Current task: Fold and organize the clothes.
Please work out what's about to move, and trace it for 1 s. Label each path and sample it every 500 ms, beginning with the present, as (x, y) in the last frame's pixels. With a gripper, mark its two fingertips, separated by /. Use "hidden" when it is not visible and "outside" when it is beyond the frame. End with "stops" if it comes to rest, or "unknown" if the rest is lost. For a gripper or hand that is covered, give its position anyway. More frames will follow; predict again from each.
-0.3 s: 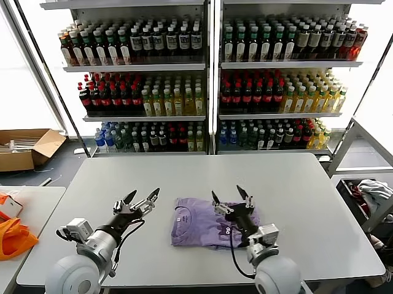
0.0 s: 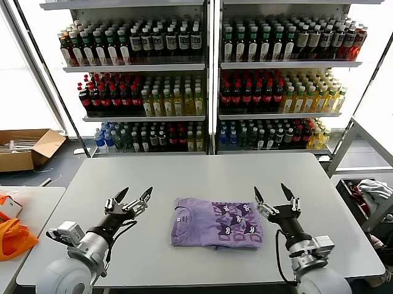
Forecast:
robot's left gripper: (132, 188)/(154, 187) (112, 189)/(136, 191) (106, 194)/(132, 197)
robot's right gripper: (273, 185)/(247, 188) (316, 203)/(289, 205) (319, 214)/(291, 216)

